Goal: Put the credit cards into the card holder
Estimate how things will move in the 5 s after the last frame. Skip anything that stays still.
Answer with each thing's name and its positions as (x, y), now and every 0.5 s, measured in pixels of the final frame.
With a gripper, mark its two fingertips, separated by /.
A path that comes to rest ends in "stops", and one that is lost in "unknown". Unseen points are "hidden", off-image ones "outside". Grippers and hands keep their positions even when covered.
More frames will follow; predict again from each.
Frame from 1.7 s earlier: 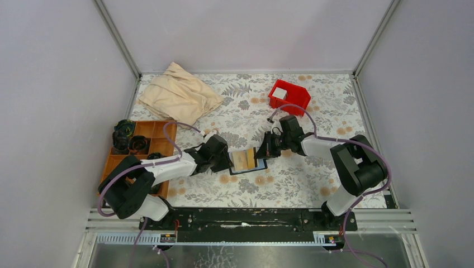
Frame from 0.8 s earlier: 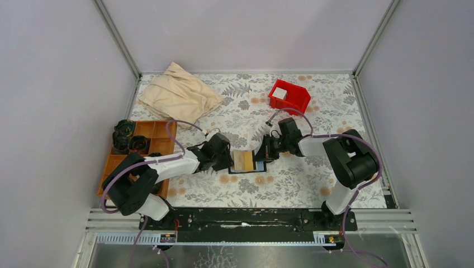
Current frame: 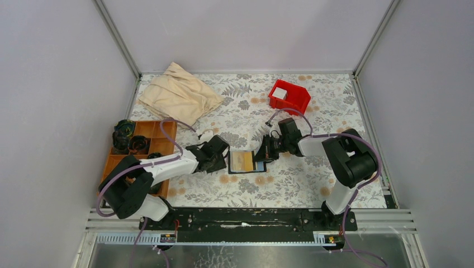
robot's left gripper: (218, 167)/(224, 165) (221, 165)/(226, 164) (222, 164)/(227, 163) (222, 164)/(227, 163) (222, 164)/(227, 163) (223, 164)/(228, 162) (226, 161)/(231, 160) (227, 161)/(232, 160) (225, 164)/(230, 162) (220, 169)/(221, 168) (226, 166)/(226, 166)

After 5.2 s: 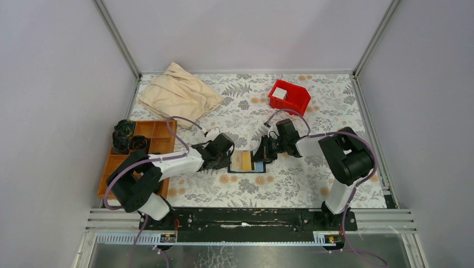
black card holder: (247, 161) (247, 162) (250, 161) (253, 160) (256, 157) (258, 156) (259, 157) (261, 158) (262, 160) (263, 162) (263, 165)
gold credit card with black stripe: (248, 161) (248, 161) (250, 160) (252, 159) (254, 157) (257, 156) (256, 156) (258, 158) (258, 159) (259, 162) (259, 163)
robot's left gripper: (227, 166)/(227, 166) (228, 165)/(228, 165) (230, 163)/(230, 163) (233, 162)/(233, 162) (236, 162)/(236, 162) (239, 163)/(239, 163) (239, 163)/(239, 163) (241, 162)/(241, 162) (242, 162)/(242, 162) stops
robot's right gripper: (252, 161)/(252, 161) (252, 161)/(252, 161) (254, 161)/(254, 161) (256, 159)/(256, 159) (258, 157)/(258, 157) (262, 156)/(262, 156) (260, 157)/(260, 157) (262, 159)/(262, 159) (263, 162)/(263, 162) (266, 164)/(266, 164) (265, 166)/(265, 166)

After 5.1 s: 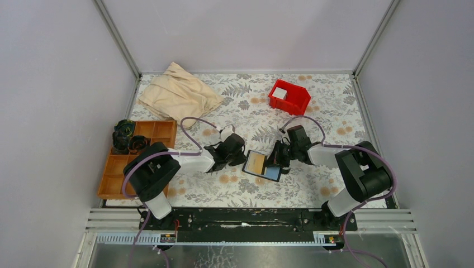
black card holder: (263, 166) (264, 168) (264, 169) (264, 169) (273, 167) (282, 171) (288, 170) stops
gold credit card with black stripe: (259, 164) (259, 165) (258, 166) (258, 166) (265, 167) (274, 171) (279, 170) stops
robot's left gripper: (245, 161)/(245, 161) (247, 162)/(247, 162) (248, 164)/(248, 164) (248, 164)/(248, 164) (254, 167)/(254, 167) (262, 173)/(262, 173) stops
robot's right gripper: (264, 166)/(264, 166) (264, 167)/(264, 167) (263, 167)/(263, 167) (262, 167)/(262, 167) (264, 164)/(270, 167) (272, 167)/(280, 170) (274, 168)/(285, 170) (273, 167)/(287, 169) (278, 159)/(292, 160) (292, 169)/(307, 173) (300, 168)/(317, 176)

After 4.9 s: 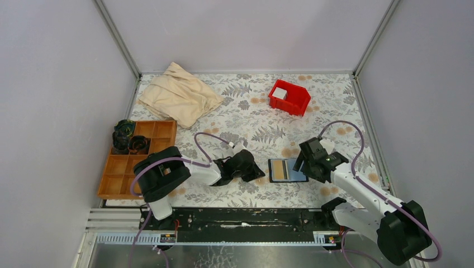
robot's left gripper: (263, 176)/(263, 176) (264, 178)/(264, 178) (264, 179)/(264, 179) (264, 179)/(264, 179) (267, 177)/(267, 177) (268, 176)/(268, 176) (268, 175)/(268, 175) (264, 176)/(264, 176) (257, 176)/(257, 176) (243, 176)/(243, 176) (260, 151)/(260, 151)
robot's right gripper: (298, 168)/(314, 176) (304, 166)/(320, 174) (308, 165)/(312, 166) (302, 161)/(302, 161) (295, 156)/(295, 156) (283, 160)/(283, 160) (273, 170)/(273, 170) (268, 173)/(270, 174) (262, 175)/(271, 176) (256, 171)/(266, 171) (262, 162)/(276, 162)

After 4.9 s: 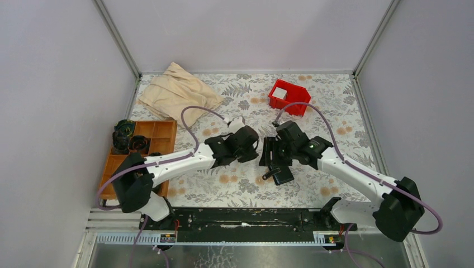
black card holder: (281, 172) (281, 172) (281, 172) (281, 172) (280, 171) (278, 168) (275, 166) (274, 166) (272, 164) (269, 162) (267, 160)
robot's left gripper: (256, 154)/(256, 154) (270, 158)/(270, 158) (277, 165)/(277, 165) (275, 175)/(275, 175) (268, 176)/(268, 176) (264, 174)/(264, 174) (253, 169)/(253, 169) (272, 149)/(272, 149) (268, 160)/(268, 160) (263, 161)/(263, 161) (256, 163)/(256, 163)
robot's right gripper: (260, 164)/(272, 163) (280, 162)/(297, 166) (284, 169)/(300, 175) (282, 171)/(297, 178) (279, 169)/(293, 176) (276, 167)/(289, 174) (273, 165)/(285, 171) (273, 165)/(285, 171) (270, 164)/(282, 170) (267, 162)/(278, 168) (265, 161)/(274, 167)

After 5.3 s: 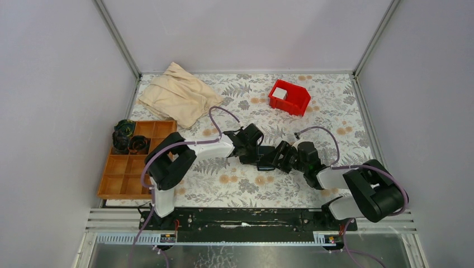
black card holder: (266, 158) (266, 158) (268, 156) (286, 140) hidden hidden (261, 157) stops
robot's left gripper: (256, 163)/(256, 163) (256, 163)/(256, 163) (255, 162)/(255, 162) (243, 158)/(243, 158) (231, 160)/(231, 160) (222, 161)/(222, 161) (221, 161)/(221, 161) (221, 155)/(232, 150) (232, 155)/(246, 149) (239, 155)/(251, 149) (245, 156)/(258, 152)
robot's right gripper: (263, 159)/(271, 165) (265, 161)/(269, 164) (269, 160)/(269, 161) (287, 144)/(288, 144) (281, 147)/(282, 147) (263, 158)/(269, 155) (251, 160)/(264, 154) (257, 138)/(279, 135) (270, 140)/(292, 140) (278, 148)/(294, 150) (278, 147)/(289, 149)

